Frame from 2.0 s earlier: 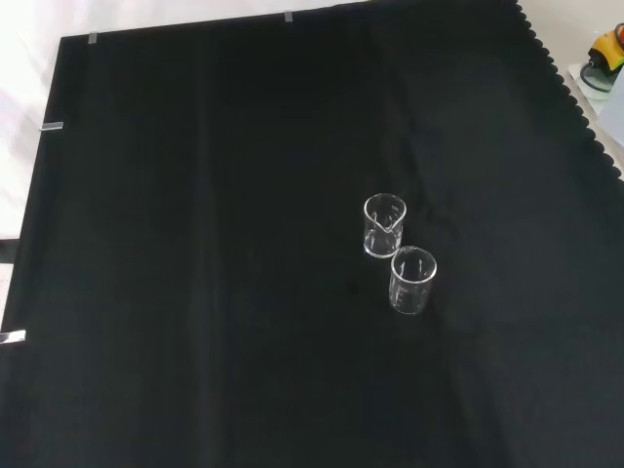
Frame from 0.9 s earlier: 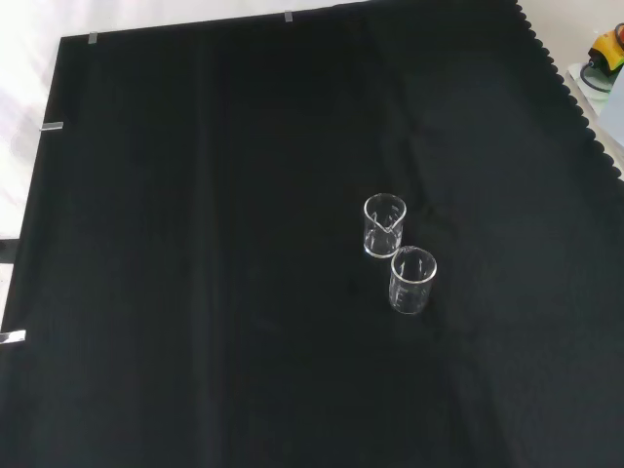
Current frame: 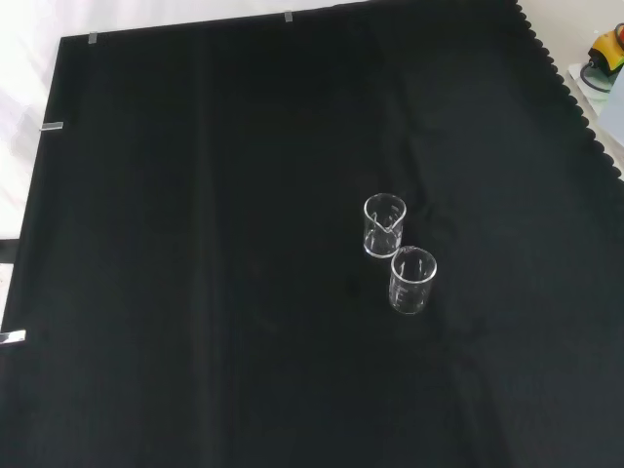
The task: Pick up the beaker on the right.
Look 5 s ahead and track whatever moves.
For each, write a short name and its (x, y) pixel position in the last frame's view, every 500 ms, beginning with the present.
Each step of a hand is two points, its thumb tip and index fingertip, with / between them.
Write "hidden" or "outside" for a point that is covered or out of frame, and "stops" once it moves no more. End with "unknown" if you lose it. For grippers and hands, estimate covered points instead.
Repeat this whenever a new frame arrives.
white and black robot hand: outside outside (448, 17)/(386, 7) (438, 51)/(372, 41) (428, 85)/(358, 75) (423, 74)/(352, 62) (419, 99)/(348, 95) (417, 115)/(347, 112) (419, 122)/(350, 123) (422, 135)/(352, 140) (417, 145)/(349, 153)

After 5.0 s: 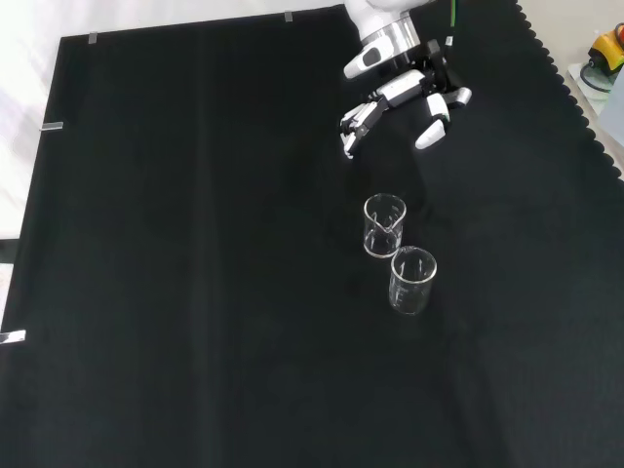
white and black robot hand: (417, 145)/(349, 153) (413, 157)/(345, 166) (415, 168)/(346, 177) (417, 173)/(345, 182) (419, 175)/(344, 186) (419, 182)/(344, 191) (419, 189)/(344, 195) (419, 194)/(343, 198) (418, 199)/(342, 201) (417, 204)/(342, 208) (415, 209)/(341, 215)

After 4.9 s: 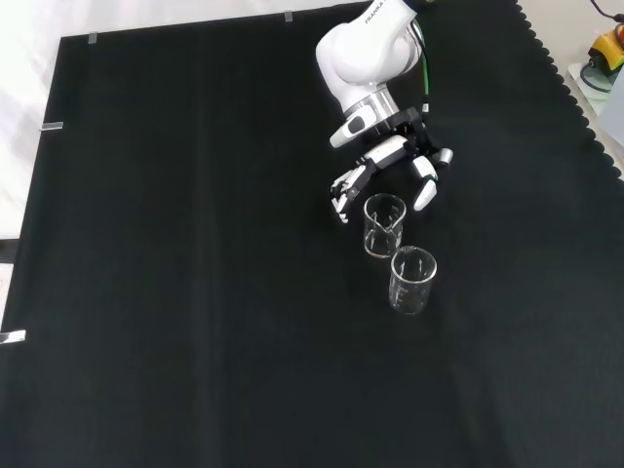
white and black robot hand: (415, 209)/(341, 214) (415, 212)/(342, 220) (414, 215)/(342, 226) (414, 219)/(343, 229) (414, 222)/(344, 232) (413, 224)/(344, 235) (412, 227)/(345, 238) (412, 230)/(347, 242) (411, 232)/(349, 245) (411, 233)/(349, 247) (411, 236)/(350, 251)

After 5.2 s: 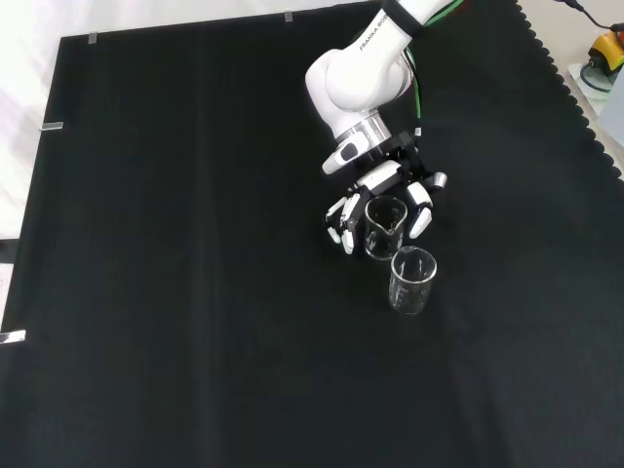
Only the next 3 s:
clear glass beaker: (385, 227) (385, 228) (388, 227) (390, 224) (386, 215) (385, 206) (389, 202)
white and black robot hand: (411, 237)/(351, 253) (409, 238)/(355, 251) (414, 240)/(363, 247) (420, 242)/(370, 242) (419, 231)/(365, 234) (418, 223)/(364, 227) (422, 216)/(367, 222)

